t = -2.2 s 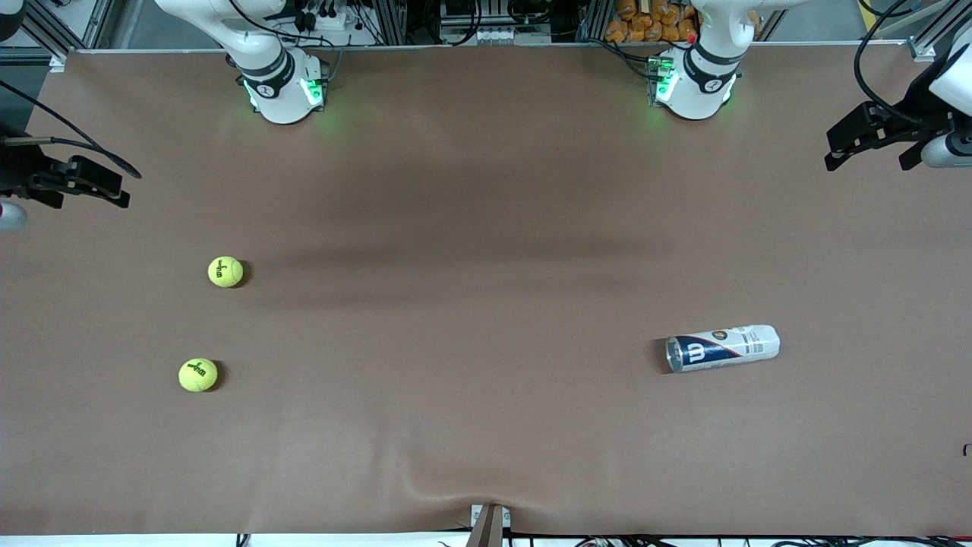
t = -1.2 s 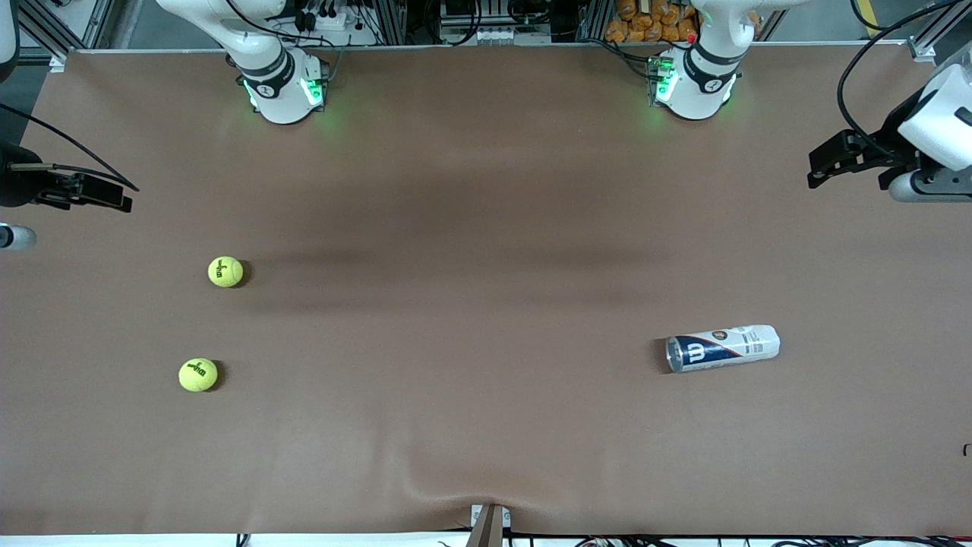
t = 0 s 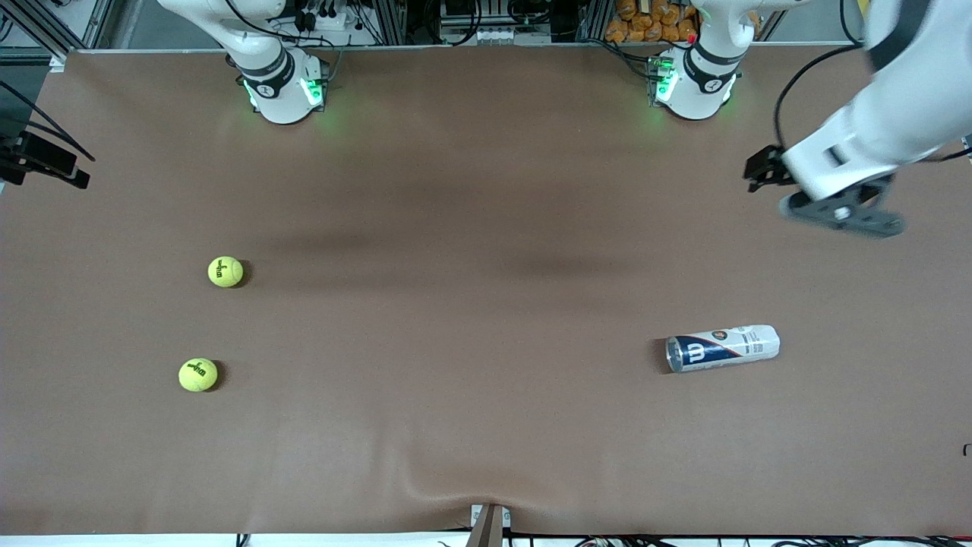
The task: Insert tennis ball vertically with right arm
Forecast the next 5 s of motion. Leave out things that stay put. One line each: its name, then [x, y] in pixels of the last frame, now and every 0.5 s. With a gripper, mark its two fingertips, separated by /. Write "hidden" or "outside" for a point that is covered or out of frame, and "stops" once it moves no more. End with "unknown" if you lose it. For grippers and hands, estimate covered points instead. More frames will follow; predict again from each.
robot's left gripper: [752, 190]/[812, 203] [717, 227]/[767, 250] [758, 274]/[791, 311] [748, 302]/[763, 345] [739, 311]/[748, 354] [740, 311]/[749, 353] [739, 316]/[752, 356] [740, 323]/[751, 363] [734, 326]/[743, 365] stops
robot's right gripper: [26, 179]/[86, 183] [50, 179]/[113, 185] [43, 176]/[107, 182] [38, 183]/[103, 187] stops

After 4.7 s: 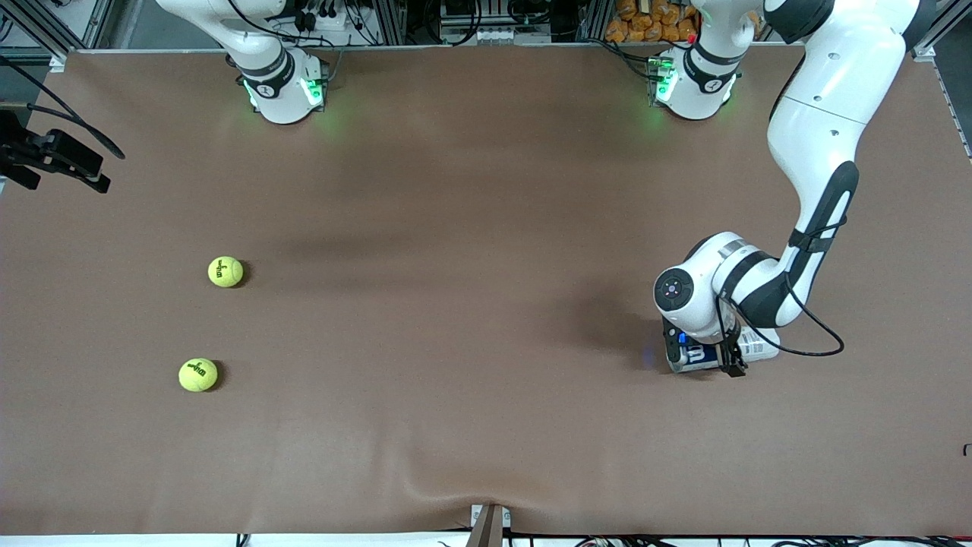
white and blue tennis ball can: [723, 348] [723, 349] [723, 351] [721, 351] [659, 345] [574, 337] [489, 329] [468, 326] stops
robot's left gripper: [734, 327]/[742, 366] [733, 330]/[742, 369] [734, 334]/[741, 367] [733, 336]/[740, 366] [675, 336]/[687, 368] [584, 318]/[599, 350] [494, 312]/[509, 344] [458, 318]/[473, 349] [448, 321]/[465, 349] stops
robot's right gripper: [40, 184]/[105, 187] [40, 184]/[105, 187] [33, 185]/[99, 186] [28, 184]/[94, 186] [25, 186]/[90, 188] [26, 189]/[91, 190] [19, 200]/[83, 203] [25, 207]/[88, 209] [50, 230]/[107, 234] [113, 272]/[159, 276] [176, 297]/[215, 300]

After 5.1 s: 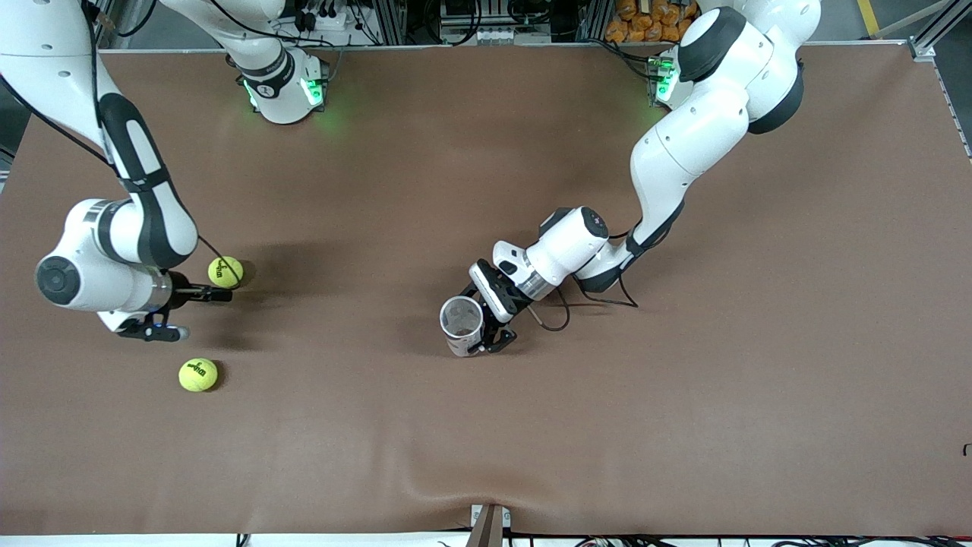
yellow tennis ball: [225, 272] [226, 272] [216, 281] [273, 297] [352, 310] [425, 316] [459, 308] [457, 322] stops
robot's right gripper: [189, 291]/[227, 294] [208, 269]/[244, 272] [209, 275]/[234, 277] [224, 304]/[254, 306] [352, 300]/[379, 311] [431, 306]/[457, 321] [455, 296]/[481, 311] [445, 294]/[482, 317] [324, 325]/[362, 347] [218, 349]/[262, 358] [175, 386]/[217, 374]

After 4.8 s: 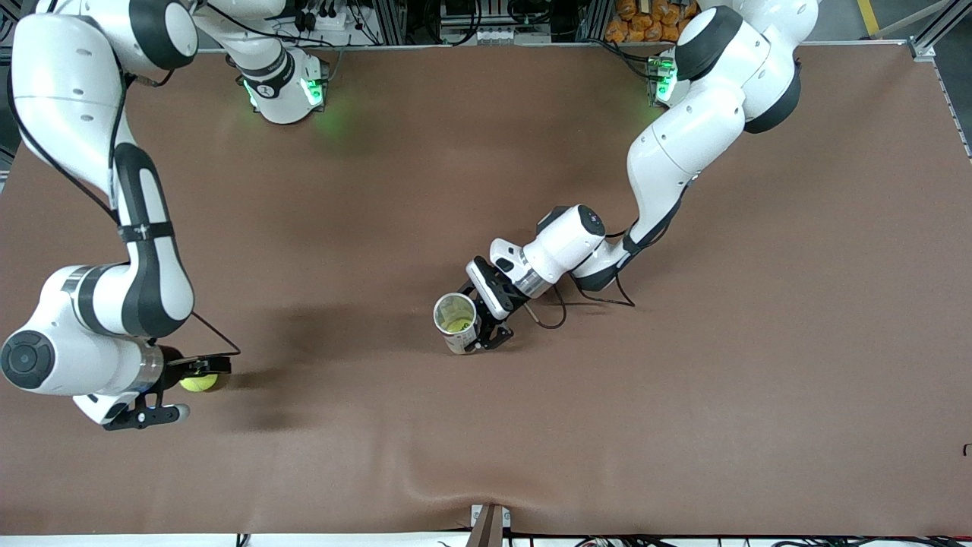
yellow tennis ball: [197, 375] [197, 375] [198, 375] [229, 367] [325, 339] [420, 311] [452, 297] [454, 316] [456, 321] stops
robot's right gripper: [183, 374]/[227, 368] [175, 389]/[214, 372] [183, 383]/[212, 371] [214, 375]/[242, 365] [330, 339]/[361, 340] [410, 306]/[439, 319] [442, 293]/[471, 307] [430, 293]/[469, 314] [407, 305]/[448, 324] [268, 322]/[317, 327] [98, 269]/[153, 268]

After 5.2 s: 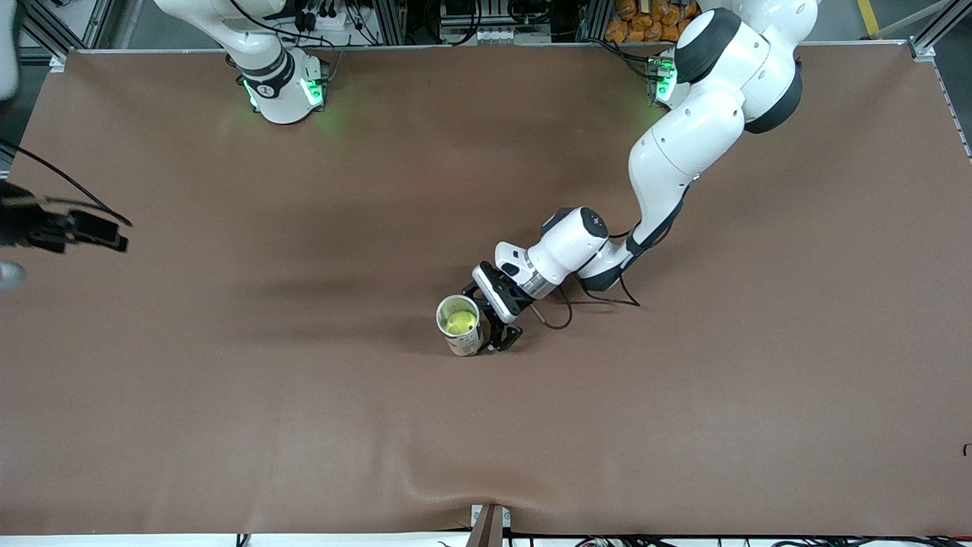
robot's left gripper: [456, 317]/[478, 351] [486, 313]/[510, 346] [522, 318]/[550, 349] [561, 346]/[595, 374] [615, 370]/[653, 394] [679, 387]/[718, 405] [726, 413]/[768, 427] [733, 403]/[776, 416] [770, 323]/[826, 328] [796, 252]/[862, 250] [814, 227]/[880, 223]
robot's right gripper: [66, 246]/[123, 245] [32, 182]/[92, 185] [35, 190]/[96, 193] [26, 194]/[89, 194] [21, 193]/[84, 194] [24, 194]/[87, 194] [25, 196]/[88, 195] [24, 210]/[87, 210] stops

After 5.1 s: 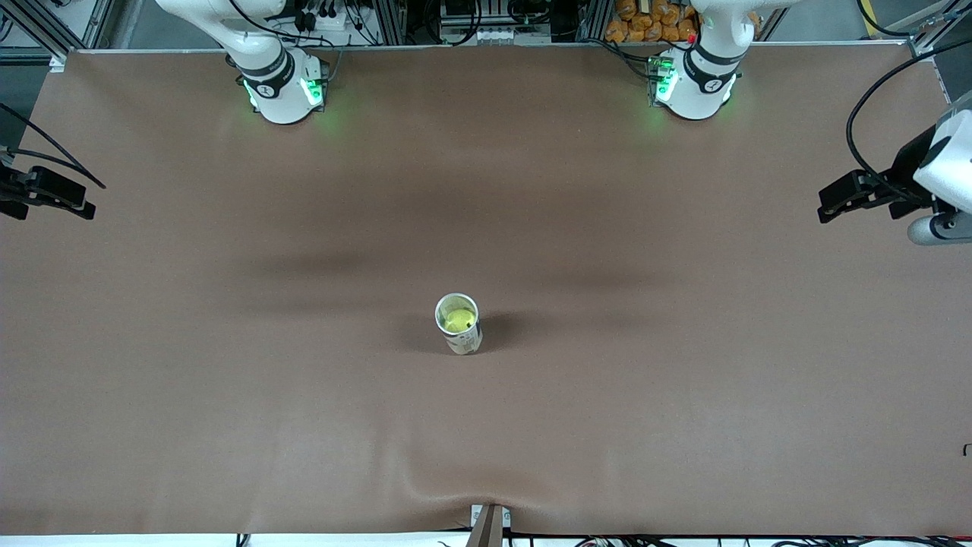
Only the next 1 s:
robot's left gripper: [821, 220]/[887, 215] [814, 190]/[879, 184] [806, 174]/[871, 170]

